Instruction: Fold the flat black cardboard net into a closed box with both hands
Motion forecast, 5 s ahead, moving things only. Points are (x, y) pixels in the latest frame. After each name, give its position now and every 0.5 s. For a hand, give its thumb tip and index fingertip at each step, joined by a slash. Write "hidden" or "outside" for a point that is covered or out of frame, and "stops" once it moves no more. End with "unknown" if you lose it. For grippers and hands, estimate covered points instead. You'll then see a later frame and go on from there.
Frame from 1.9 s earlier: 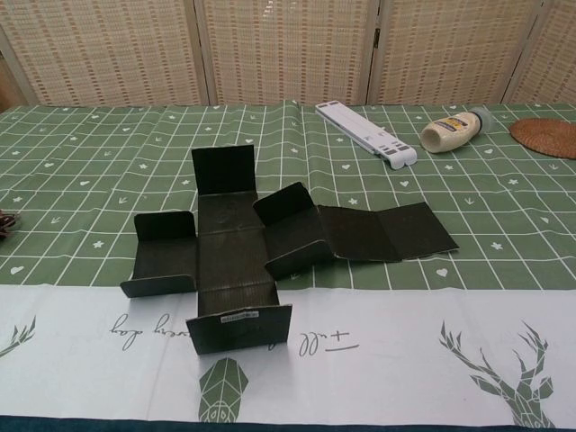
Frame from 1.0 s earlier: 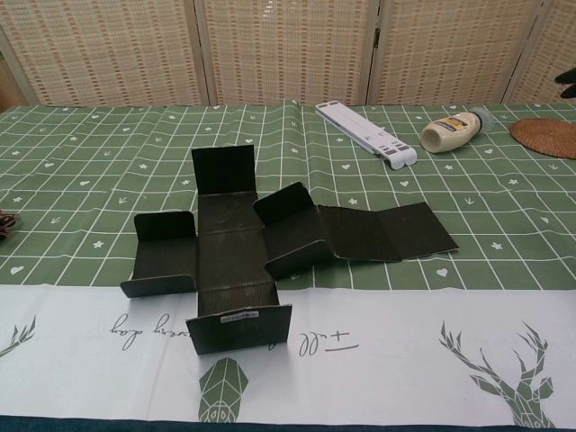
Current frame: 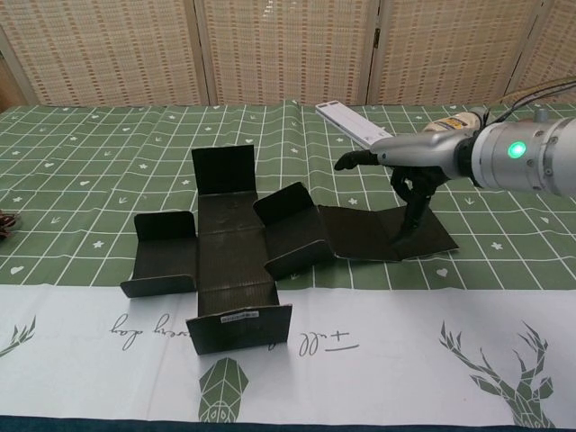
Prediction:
black cardboard box: (263, 248) (263, 248) (263, 248) (263, 241) (260, 230) (255, 225) (254, 228) (252, 228) (250, 226) (255, 225) (257, 228)
left robot hand: outside outside outside outside (12, 187)/(35, 109) (60, 203)/(89, 109) (89, 212)/(115, 126) (113, 221)/(138, 140) (127, 230)/(156, 150) (145, 239)/(175, 153) (171, 234)/(196, 145)
right robot hand: (392, 243)/(335, 167) (368, 258)/(321, 187) (363, 270)/(321, 201) (358, 255)/(321, 194) (347, 241)/(314, 177) (341, 237)/(307, 169) (339, 239)/(305, 170) (336, 238)/(302, 168) (332, 235)/(298, 165) (331, 234)/(298, 164) (331, 235)/(295, 168)

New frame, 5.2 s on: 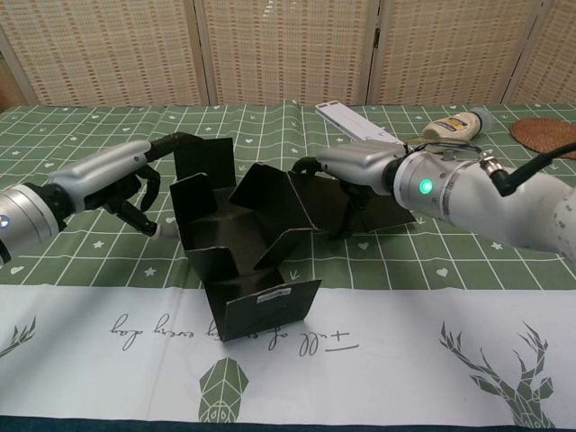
black cardboard box: (256, 229) (261, 233) (264, 238) (267, 246) (268, 250) (267, 252) (266, 251) (262, 249) (257, 248) (254, 244) (235, 217)
left robot hand: (181, 230)/(203, 140) (195, 240)/(213, 147) (199, 250)/(213, 160) (203, 262)/(222, 176) (207, 270)/(229, 187) (212, 274)/(235, 194) (216, 277)/(236, 197) (219, 274)/(230, 203) (221, 271)/(225, 209) (220, 269)/(222, 207) (201, 235)/(199, 182)
right robot hand: (331, 237)/(293, 171) (334, 230)/(284, 170) (334, 227)/(273, 172) (336, 227)/(267, 177) (338, 228)/(262, 183) (336, 224)/(254, 186) (328, 214)/(242, 183) (320, 210)/(233, 182) (315, 207)/(227, 179) (314, 208)/(222, 168) (328, 182)/(243, 116)

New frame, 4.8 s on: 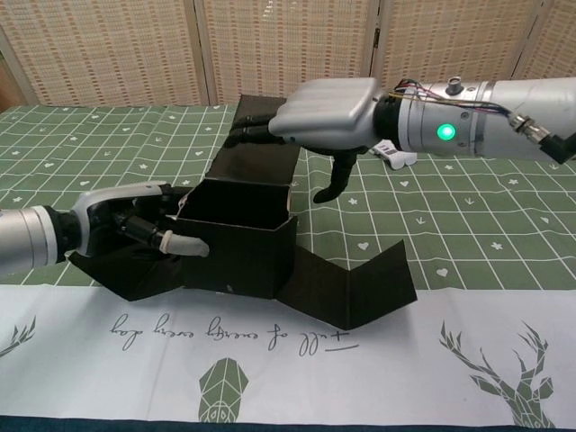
black cardboard box: (241, 227) (223, 196) (203, 143) (190, 107) (184, 83) (182, 110) (196, 140) (211, 173) (218, 191) (224, 211) (230, 226)
left robot hand: (208, 249)/(207, 192) (187, 208)/(184, 163) (167, 141)/(169, 117) (154, 98)/(160, 93) (147, 70)/(156, 77) (149, 108)/(150, 91) (170, 154)/(167, 115) (191, 195)/(187, 141) (199, 220)/(198, 159) (204, 244)/(209, 175) (208, 260)/(217, 188)
right robot hand: (315, 200)/(224, 145) (353, 147)/(280, 58) (405, 144)/(347, 41) (364, 147)/(328, 24) (315, 141)/(297, 1) (292, 124)/(263, 0) (278, 142)/(225, 1) (288, 179)/(216, 56) (288, 204)/(208, 96) (285, 230)/(203, 135) (285, 249)/(212, 177)

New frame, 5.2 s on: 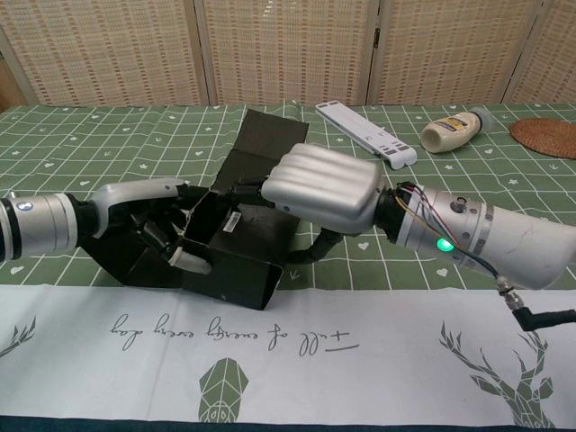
left robot hand: (210, 268)/(221, 194) (210, 271)/(225, 194) (210, 270)/(227, 193) (211, 270)/(227, 193) (212, 271)/(227, 194) (213, 272)/(229, 196) (215, 271)/(231, 195) (215, 270)/(231, 195) (215, 267)/(232, 194) (218, 266)/(234, 194) (221, 263)/(235, 195)
right robot hand: (285, 257)/(217, 196) (284, 261)/(220, 206) (284, 263)/(221, 208) (284, 266)/(222, 212) (283, 268)/(223, 215) (287, 271)/(226, 219) (288, 270)/(227, 219) (286, 272)/(225, 223) (282, 274)/(233, 232) (287, 277)/(251, 241) (292, 276)/(257, 244)

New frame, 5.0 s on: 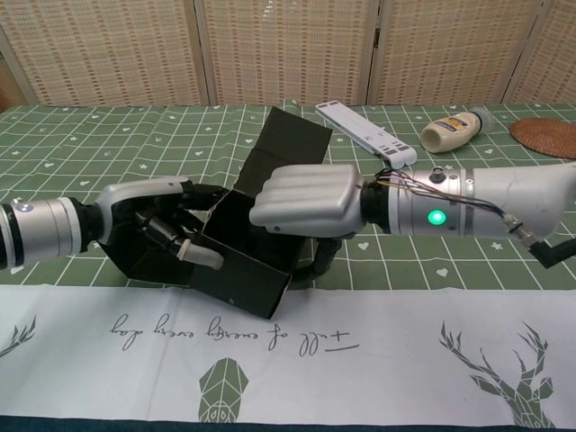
black cardboard box: (242, 235) (242, 237) (238, 235) (237, 235) (242, 235) (240, 238) (238, 235) (227, 230) stops
left robot hand: (221, 263)/(235, 194) (222, 265)/(236, 196) (220, 259)/(228, 193) (214, 263)/(222, 192) (202, 258)/(221, 180) (188, 223)/(214, 143) (171, 201)/(199, 116) (157, 198)/(187, 112) (157, 193)/(186, 108) (151, 193)/(181, 107) (141, 183)/(169, 100)
right robot hand: (292, 276)/(257, 244) (293, 276)/(256, 239) (292, 259)/(225, 214) (294, 240)/(212, 189) (318, 215)/(247, 156) (350, 245)/(288, 150) (329, 251)/(286, 166) (293, 228)/(264, 150) (314, 239)/(290, 161) (292, 259)/(280, 186) (271, 267)/(265, 192)

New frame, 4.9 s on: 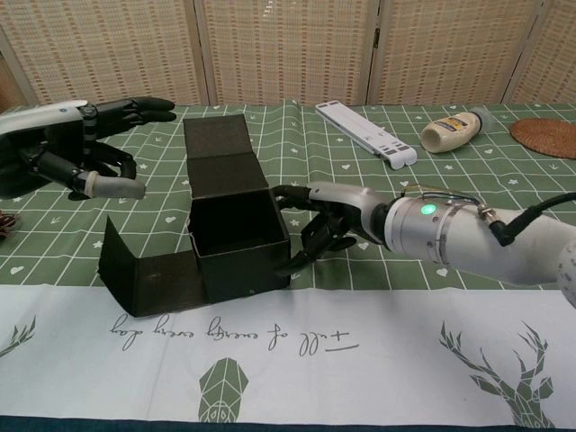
black cardboard box: (226, 232) (220, 221) (252, 147) (281, 85) (275, 99) (263, 120) (255, 139) (249, 155) (246, 171) (241, 193) (243, 203)
left robot hand: (145, 190)/(175, 105) (123, 156)/(145, 78) (71, 114)/(60, 28) (85, 115)/(57, 6) (152, 123)/(137, 1) (180, 122)/(165, 0) (196, 139)/(213, 11) (195, 171)/(233, 66) (195, 202)/(238, 115) (197, 237)/(236, 163) (196, 257)/(233, 183)
right robot hand: (276, 271)/(266, 193) (251, 253)/(258, 188) (278, 178)/(295, 129) (311, 124)/(333, 92) (305, 139)/(326, 103) (290, 162)/(310, 118) (277, 179)/(296, 127) (270, 193)/(286, 136) (266, 209)/(278, 149) (261, 224)/(269, 164) (265, 234)/(271, 173)

